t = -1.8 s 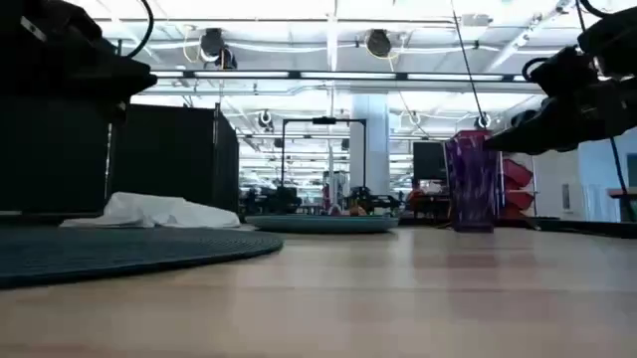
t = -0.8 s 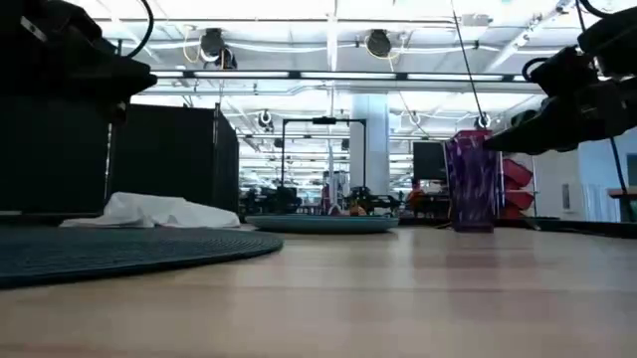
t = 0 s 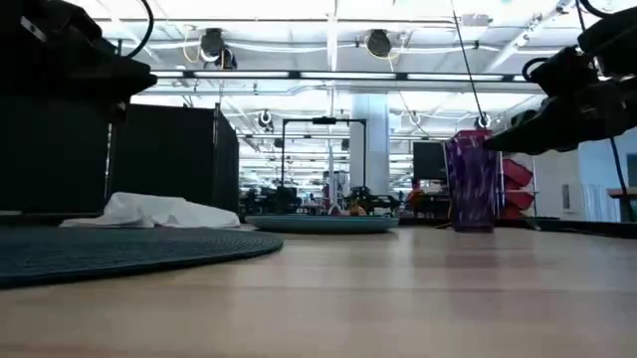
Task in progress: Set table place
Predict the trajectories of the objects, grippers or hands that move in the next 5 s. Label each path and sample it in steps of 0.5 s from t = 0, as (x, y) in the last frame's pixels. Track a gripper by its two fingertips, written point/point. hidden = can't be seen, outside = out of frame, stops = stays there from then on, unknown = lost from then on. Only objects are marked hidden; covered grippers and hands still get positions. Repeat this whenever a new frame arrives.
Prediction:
left gripper: (156, 80)/(150, 69) (157, 78)/(150, 67) (158, 57)/(152, 45) (156, 22)/(150, 12) outside outside outside (206, 142)/(198, 139) (154, 158)/(144, 156) (110, 172)/(100, 170) (112, 171)/(101, 169)
right gripper: (484, 146)/(486, 141) (484, 146)/(486, 141) (479, 115)/(482, 107) (479, 49)/(482, 37) (453, 16)/(453, 5) (409, 25)/(404, 16) (376, 88)/(369, 81) (353, 136)/(345, 127) (346, 135)/(339, 125) (339, 131)/(333, 121) (339, 125)/(334, 115)

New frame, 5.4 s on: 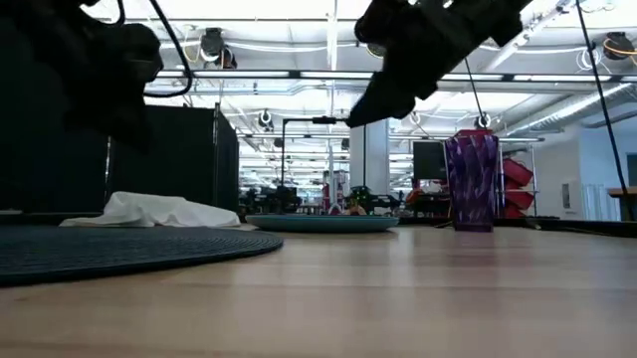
dark round woven placemat: (105, 252) (105, 252) (105, 252) (111, 253) (137, 261) (208, 276) (285, 290) (291, 290) (297, 291) stops
left gripper: (149, 150)/(141, 150) (137, 180)/(127, 182) (124, 211)/(112, 213) (131, 231)/(120, 233) (171, 236)/(159, 239) (238, 240)/(224, 243) (303, 229)/(288, 234) (325, 158)/(312, 167) (347, 87)/(336, 99) (294, 117)/(285, 123) (270, 158)/(261, 161)
right gripper: (350, 127)/(346, 122) (365, 130)/(360, 124) (380, 132)/(374, 125) (380, 129)/(374, 123) (372, 126)/(367, 121) (384, 96)/(379, 91) (407, 58)/(402, 52) (410, 61)/(405, 56) (413, 64)/(408, 59) (384, 71)/(379, 66) (370, 76)/(366, 71)

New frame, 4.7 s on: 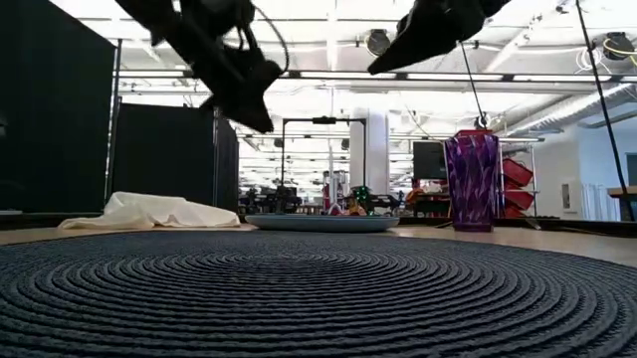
blue plate: (321, 224) (321, 224) (321, 224) (321, 224) (320, 222) (313, 222) (309, 208) (291, 166) (248, 147) (232, 204) (278, 276)
left gripper: (273, 129)/(265, 132) (268, 177)/(259, 180) (268, 191)/(259, 195) (266, 198)/(254, 204) (262, 210)/(250, 215) (263, 213)/(252, 217) (271, 185)/(264, 185) (262, 146)/(255, 146) (250, 126)/(243, 127) (252, 148)/(245, 148) (266, 188)/(259, 187)
right gripper: (372, 75)/(367, 70) (369, 77)/(365, 72) (368, 77)/(364, 72) (368, 77)/(364, 72) (368, 77)/(364, 72) (368, 77)/(364, 72) (370, 78)/(366, 73) (376, 91)/(372, 87) (382, 102)/(378, 98) stops

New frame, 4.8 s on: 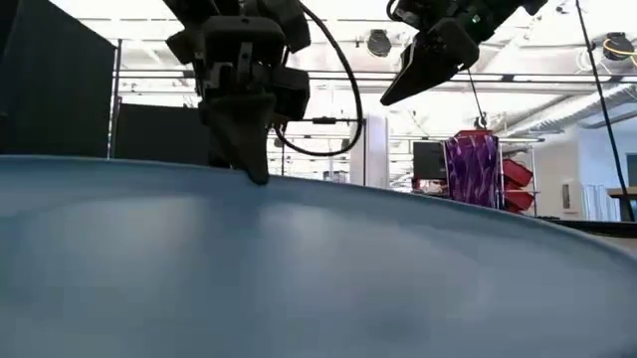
blue plate: (274, 273) (285, 280) (296, 287) stops
white cloth napkin: hidden hidden (153, 213) (153, 213) (153, 213) (153, 213) (153, 213) (153, 213) (156, 213) (161, 213) (192, 206)
left gripper: (262, 183)/(256, 182) (271, 195)/(263, 194) (281, 207)/(269, 206) (263, 199)/(256, 197) (241, 205)/(238, 196) (235, 206)/(229, 195) (232, 211)/(218, 205) (225, 222)/(214, 218) (227, 225)/(217, 222) (228, 225)/(221, 223) (247, 189)/(243, 188)

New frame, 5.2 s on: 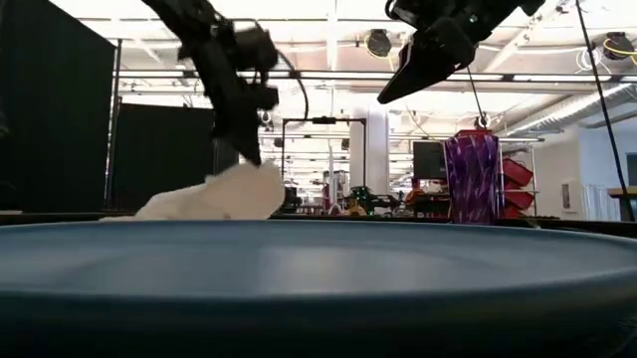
white cloth napkin: (212, 201) (223, 187) (235, 173) (239, 168) (247, 165) (251, 168) (262, 165) (266, 164) (271, 161) (295, 140) (332, 120)
left gripper: (260, 166)/(256, 164) (258, 131)/(254, 129) (257, 96)/(253, 94) (262, 85)/(259, 83) (270, 80)/(267, 79) (275, 86)/(272, 84) (284, 78)/(281, 76) (286, 75)/(283, 73) (284, 71)/(280, 69) (284, 38)/(280, 37) (272, 6)/(268, 5)
right gripper: (382, 103)/(377, 99) (352, 121)/(348, 117) (322, 139)/(319, 134) (311, 143)/(308, 137) (304, 149)/(304, 143) (301, 152)/(303, 147) (304, 155)/(306, 150) (320, 161)/(317, 156) (331, 141)/(329, 137) (361, 53)/(359, 51) (367, 4)/(365, 4)

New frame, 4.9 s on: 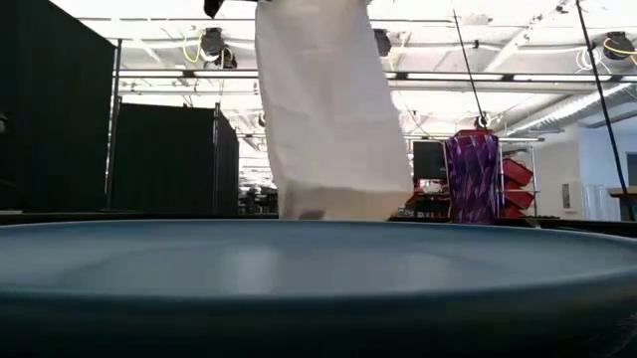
white cloth napkin: (332, 117) (331, 128) (330, 139) (328, 147) (325, 155) (321, 163) (317, 175) (313, 189) (312, 198) (310, 195) (305, 187)
left gripper: (271, 0)/(267, 0) (278, 28)/(275, 27) (286, 56)/(283, 54) (286, 68)/(282, 66) (286, 81)/(282, 79) (284, 95)/(280, 93) (278, 119)/(274, 118) (272, 152)/(268, 151) (269, 172)/(265, 171) (272, 161)/(269, 160) (272, 144)/(269, 142)
right gripper: (366, 0)/(364, 0) (369, 20)/(367, 18) (371, 41)/(369, 37) (377, 63)/(374, 59) (382, 86)/(379, 82) (385, 109)/(383, 105) (382, 136)/(379, 132) (376, 161)/(373, 157) (371, 174)/(368, 170) (361, 165)/(358, 161) (357, 156)/(354, 153)

